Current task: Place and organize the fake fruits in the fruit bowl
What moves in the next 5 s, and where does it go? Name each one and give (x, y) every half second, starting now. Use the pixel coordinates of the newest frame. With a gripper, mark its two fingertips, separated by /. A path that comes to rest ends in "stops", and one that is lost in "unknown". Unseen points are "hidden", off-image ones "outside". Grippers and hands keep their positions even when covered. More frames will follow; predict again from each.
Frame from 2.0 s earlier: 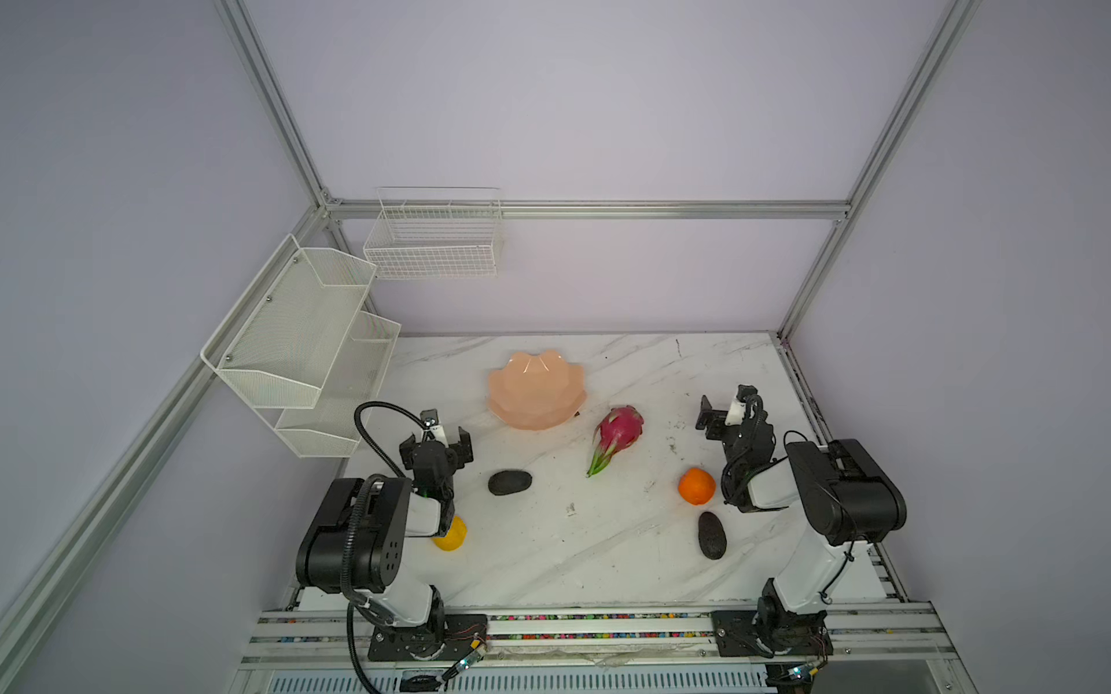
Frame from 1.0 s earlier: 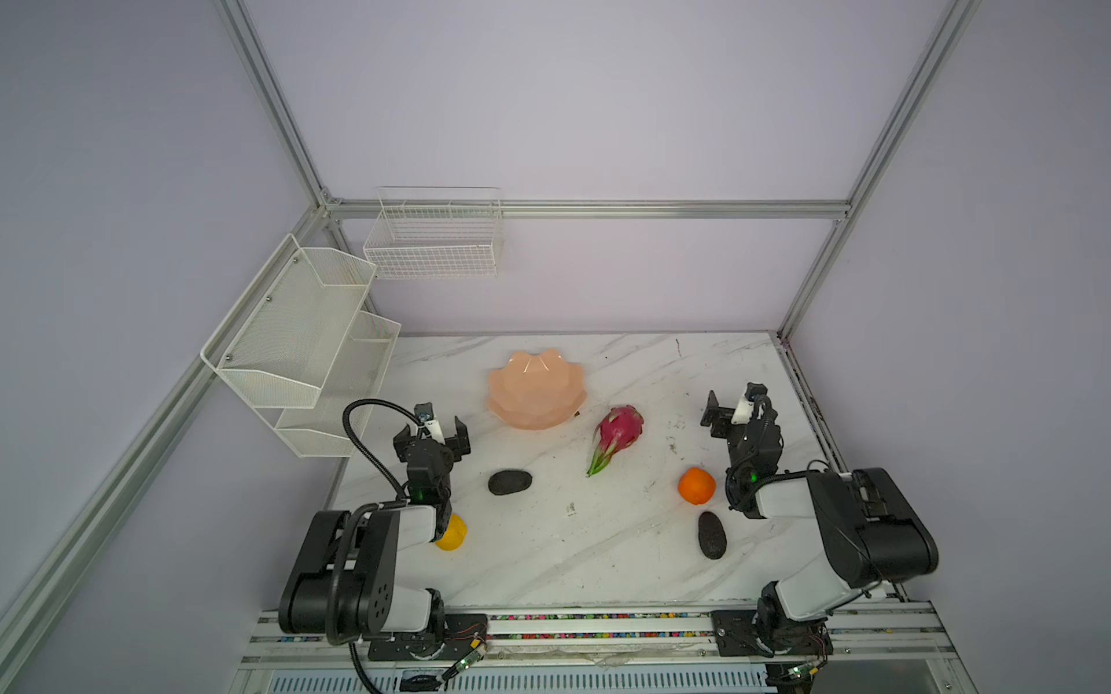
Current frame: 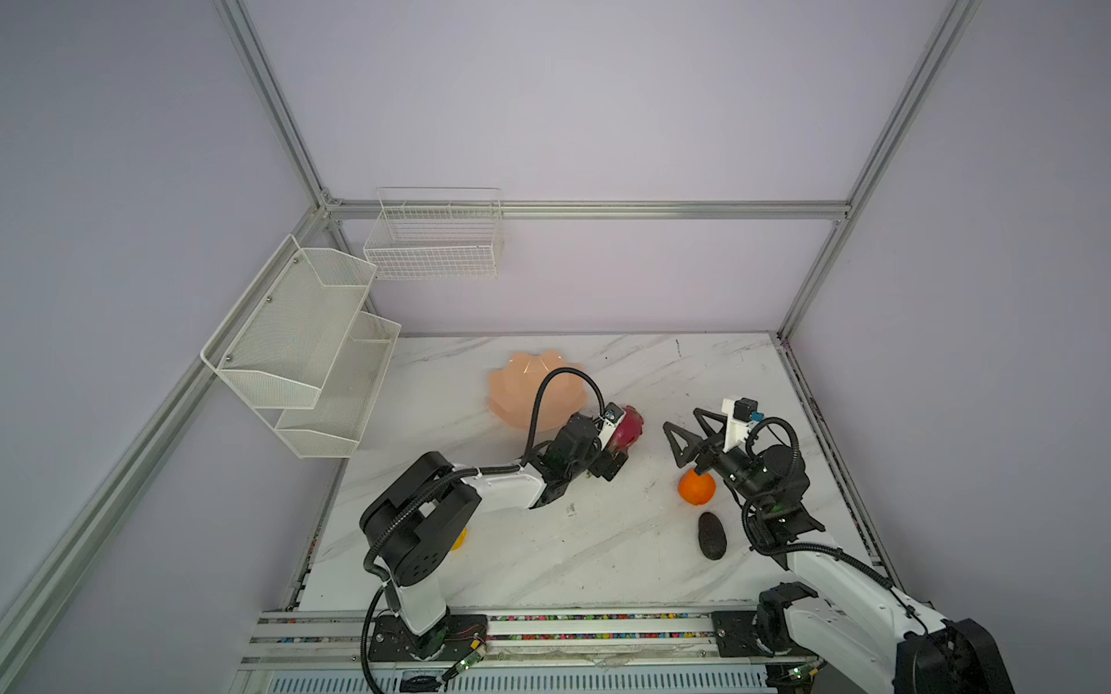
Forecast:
pink dragon fruit: (616, 435) (616, 435) (619, 437) (587, 409) (557, 391) (537, 392) stops
dark avocado: hidden (509, 482) (509, 482) (509, 482) (509, 482) (509, 482) (509, 482) (509, 482) (510, 483) (518, 486) (532, 485)
robot's left gripper: (593, 420)/(625, 448) (603, 411)/(635, 438) (608, 414)/(637, 439) (601, 370)/(632, 389) (520, 382)/(551, 390) (517, 380)/(547, 387) (515, 378)/(553, 387) (496, 364)/(541, 368) (483, 468)/(527, 469) (501, 481)/(542, 484) (511, 487)/(546, 493)
robot's right gripper: (665, 425)/(694, 412) (663, 427)/(691, 413) (661, 428)/(689, 415) (656, 431)/(683, 417) (614, 455)/(639, 431) (612, 455)/(637, 430) (611, 452)/(637, 427) (603, 459)/(627, 431) (585, 475)/(605, 441) (582, 479)/(603, 446) (580, 481)/(600, 449)

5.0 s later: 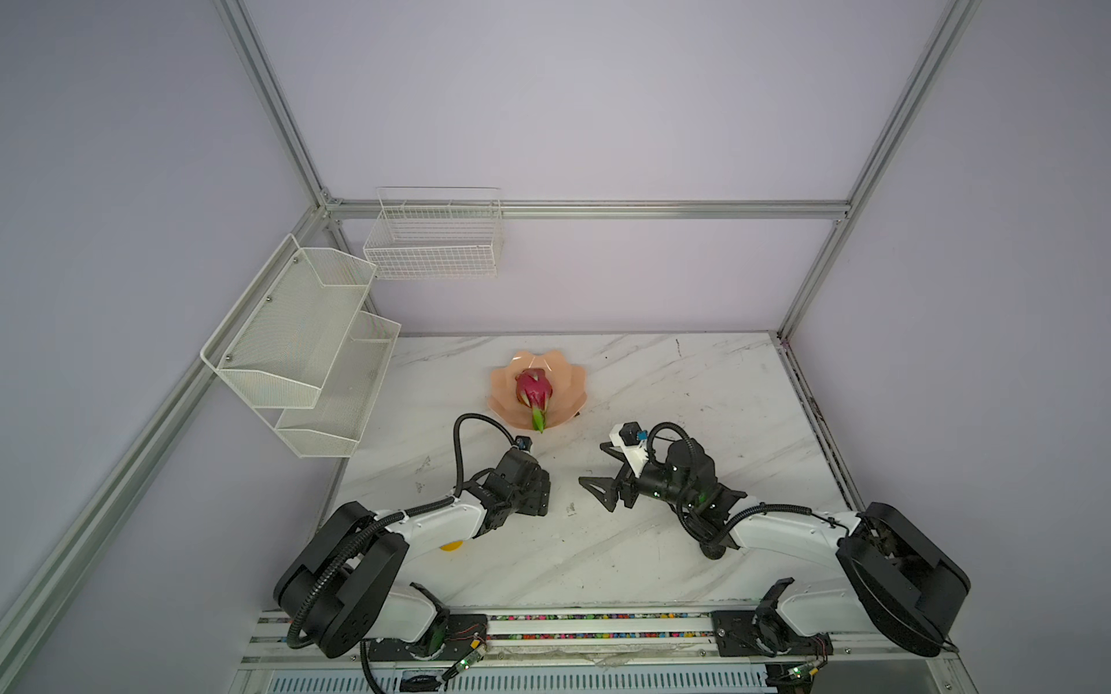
dark avocado: (531, 486) (545, 472) (561, 462) (577, 405) (576, 391) (561, 398) (554, 403) stops
robot's left gripper: (511, 486)/(546, 493) (526, 475)/(550, 482) (545, 465)/(564, 474) (562, 397)/(582, 403) (549, 396)/(570, 404) (545, 390)/(573, 399) (447, 455)/(483, 436) (429, 547)/(456, 510) (433, 544)/(456, 505) (431, 549)/(451, 511) (439, 546)/(454, 517)
robot's right gripper: (580, 481)/(600, 448) (578, 484)/(597, 452) (587, 462)/(613, 433) (599, 452)/(628, 429) (601, 450)/(629, 428) (601, 450)/(630, 427) (574, 485)/(595, 451) stops

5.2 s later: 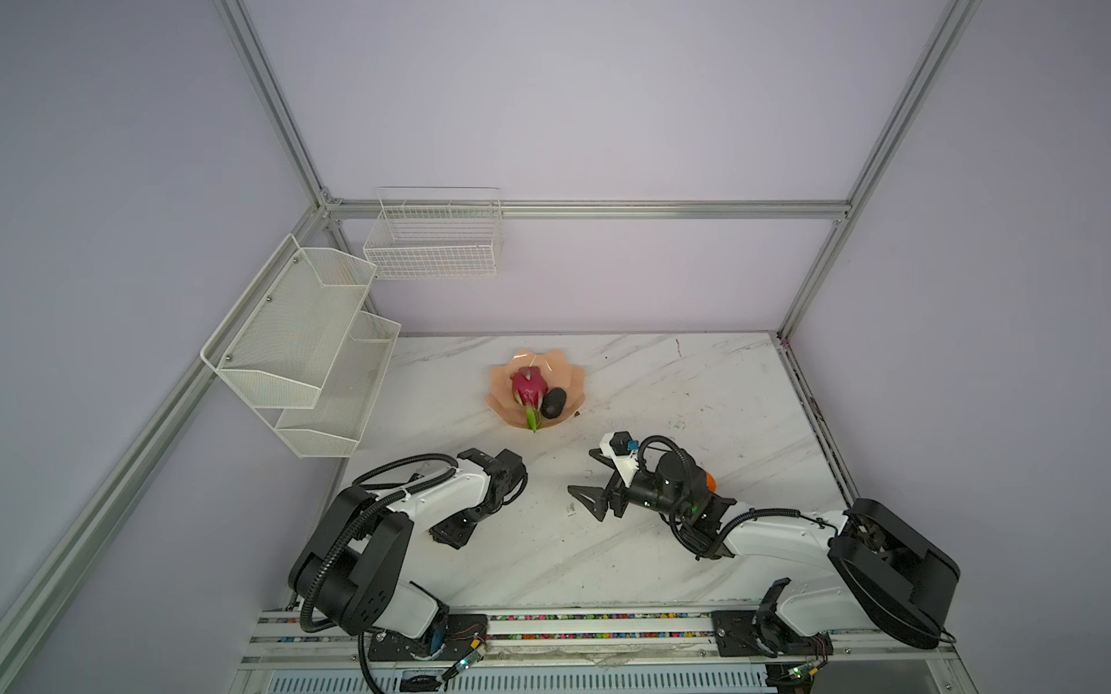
yellow pear: hidden (481, 418) hidden hidden hidden hidden hidden (498, 392) stops
round orange: (700, 486) (696, 486) (696, 486) (696, 486) (696, 486) (696, 486) (696, 486) (696, 486) (696, 486) (675, 454) (617, 390)
robot's left gripper: (436, 540)/(451, 515) (468, 436)/(493, 425) (486, 401)/(511, 398) (491, 395)/(515, 391) (487, 394)/(519, 390) (485, 378)/(527, 370) (526, 394)/(571, 399) (586, 447)/(623, 472) (592, 456)/(629, 482) (584, 450)/(623, 475) (506, 429)/(551, 435)
robot's right gripper: (570, 487)/(591, 453) (607, 442)/(634, 427) (609, 440)/(636, 427) (609, 441)/(636, 427) (609, 441)/(636, 427) (618, 433)/(647, 421) (671, 422)/(705, 431) (688, 455)/(724, 472) (679, 471)/(716, 487) (677, 467)/(704, 476) (591, 371)/(614, 370)

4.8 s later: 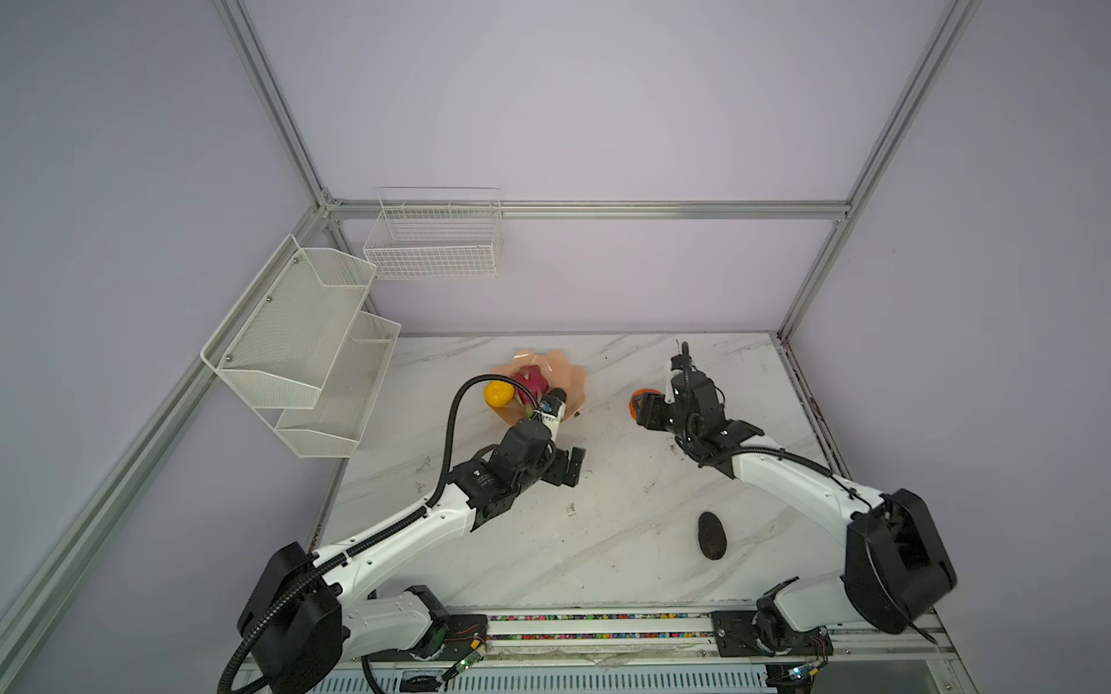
round orange: (646, 406) (573, 366) (562, 369) stops
robot's left gripper: (540, 437)/(583, 451) (480, 419)/(526, 418) (474, 417)/(521, 415) (478, 418)/(524, 415) (533, 423)/(573, 437) (586, 470)/(620, 501) (574, 479)/(606, 511) (567, 492)/(598, 525) (543, 484)/(580, 511) (535, 480)/(573, 505) (528, 481)/(568, 503)
robot's right gripper: (634, 400)/(658, 403) (561, 362)/(582, 358) (545, 367)/(567, 362) (540, 367)/(569, 359) (595, 368)/(632, 367) (664, 466)/(707, 477) (671, 503)/(716, 521) (672, 507)/(716, 532) (692, 523)/(734, 556) (696, 533)/(738, 566) (690, 514)/(723, 548)

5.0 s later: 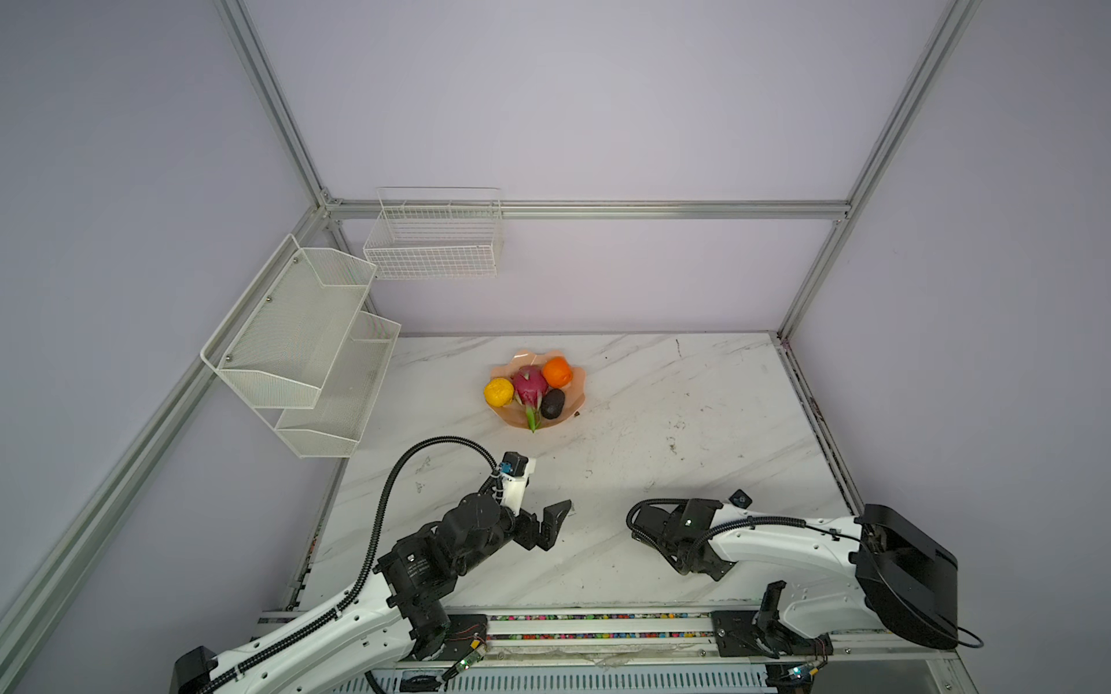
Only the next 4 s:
robot's left gripper: (529, 480)/(570, 503) (520, 482)/(562, 503) (513, 472)/(558, 490) (491, 437)/(539, 446) (473, 429)/(520, 431) (471, 428)/(518, 430) (440, 424)/(490, 419) (394, 455)/(438, 440) (418, 433)/(461, 427)
robot's right gripper: (691, 515)/(724, 550) (688, 503)/(713, 528) (678, 482)/(696, 494) (605, 411)/(623, 415) (559, 390)/(575, 391) (552, 386)/(580, 386) (604, 366)/(641, 369) (707, 399)/(749, 407) (709, 403)/(750, 410)

